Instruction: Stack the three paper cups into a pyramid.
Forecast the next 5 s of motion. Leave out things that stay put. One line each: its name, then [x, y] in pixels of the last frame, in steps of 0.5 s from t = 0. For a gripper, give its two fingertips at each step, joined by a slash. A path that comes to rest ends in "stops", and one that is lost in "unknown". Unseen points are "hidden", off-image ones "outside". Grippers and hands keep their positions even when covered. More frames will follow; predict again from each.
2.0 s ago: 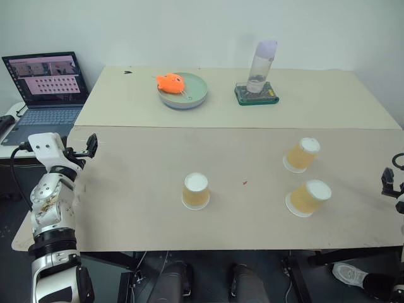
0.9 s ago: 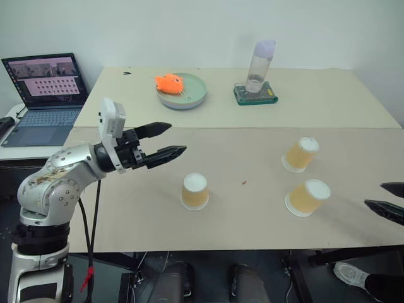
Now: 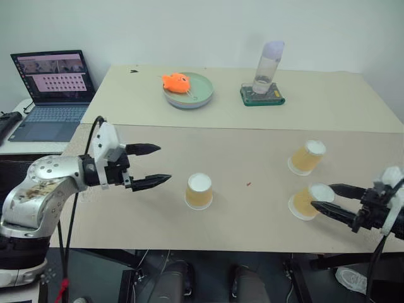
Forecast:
yellow paper cup: [311, 201] [307, 203] [306, 202] [276, 166] [236, 159] [233, 162] [229, 166] stops
yellow paper cup: [306, 158] [306, 158] [306, 158] [300, 155] [300, 155] [298, 154] stops
left gripper: [172, 176]/[162, 148] [181, 181]/[172, 151] [181, 181]/[172, 151] [182, 183]/[175, 153] [184, 186]/[175, 157] [184, 184]/[174, 155] [183, 182]/[173, 153] stops
right gripper: [310, 203]/[324, 186] [300, 203]/[317, 187] [297, 199]/[314, 186] [267, 167]/[283, 149] [225, 157]/[235, 144] [220, 164]/[232, 149] [215, 171]/[228, 155] [219, 171]/[232, 154] [219, 167]/[231, 151] [218, 163]/[230, 148] [237, 145]/[255, 131]

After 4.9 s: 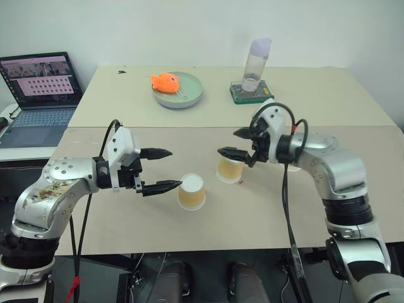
yellow paper cup: [297, 153] [297, 153] [295, 152] [288, 149] [288, 148] [291, 148] [292, 148] [292, 148] [293, 147] [291, 147] [283, 145]
left gripper: [183, 182]/[173, 153] [177, 179]/[165, 151] [179, 176]/[169, 149] [180, 175]/[169, 147] [179, 174]/[169, 147] [179, 176]/[169, 148] [179, 176]/[169, 148] [179, 175]/[168, 147] [177, 173]/[166, 146] stops
right gripper: [217, 150]/[232, 133] [315, 122]/[345, 120] [294, 135]/[319, 140] [286, 138]/[307, 142] [283, 138]/[304, 142] [299, 137]/[321, 141] [304, 141]/[329, 144] [286, 151]/[307, 153] [286, 135]/[307, 139] [284, 130]/[304, 133] [276, 132]/[295, 129]

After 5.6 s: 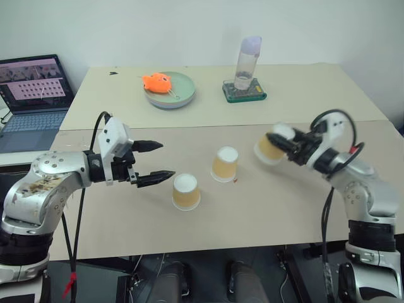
yellow paper cup: [274, 144] [249, 167] [247, 168] [248, 168] [249, 169] [252, 169] stops
yellow paper cup: [187, 192] [187, 192] [187, 192] [188, 192] [190, 191] [193, 191] [193, 191] [193, 191] [193, 190] [193, 189] [195, 120]
left gripper: [176, 172]/[163, 145] [176, 171]/[164, 145] [177, 171]/[165, 144] [174, 177]/[162, 149] [170, 184]/[158, 155] [183, 207]/[172, 179] [193, 198]/[182, 171] [196, 197]/[187, 172] [199, 195]/[191, 174] [200, 193]/[193, 174] [201, 120]/[193, 100]
right gripper: [266, 134]/[284, 126] [239, 160]/[254, 149] [232, 165]/[252, 149] [249, 177]/[261, 156] [270, 193]/[273, 164] [273, 193]/[275, 164] [288, 178]/[295, 153] [294, 175]/[304, 151] [297, 173]/[307, 150] [297, 172]/[309, 150] [297, 171]/[310, 148]

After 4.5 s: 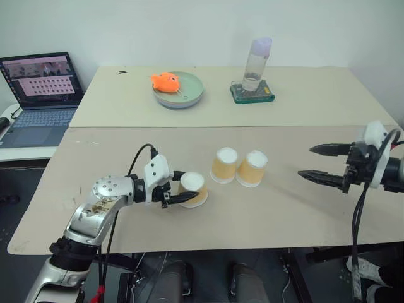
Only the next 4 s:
yellow paper cup: [193, 189] [196, 115] [232, 138] [245, 139] [251, 138] [249, 142] stops
left gripper: [200, 193]/[193, 174] [201, 115]/[193, 95] [239, 139]/[233, 119] [253, 141]/[247, 120] [259, 140]/[254, 118] [257, 144]/[252, 122] [261, 134]/[255, 105] [236, 103]/[226, 80] [121, 125]/[94, 124]
right gripper: [297, 172]/[309, 150] [297, 171]/[310, 148] [298, 172]/[313, 149] [300, 172]/[315, 150] [302, 171]/[318, 150] [304, 174]/[321, 152] [303, 172]/[320, 151] [305, 162]/[325, 144] [316, 138]/[342, 137]

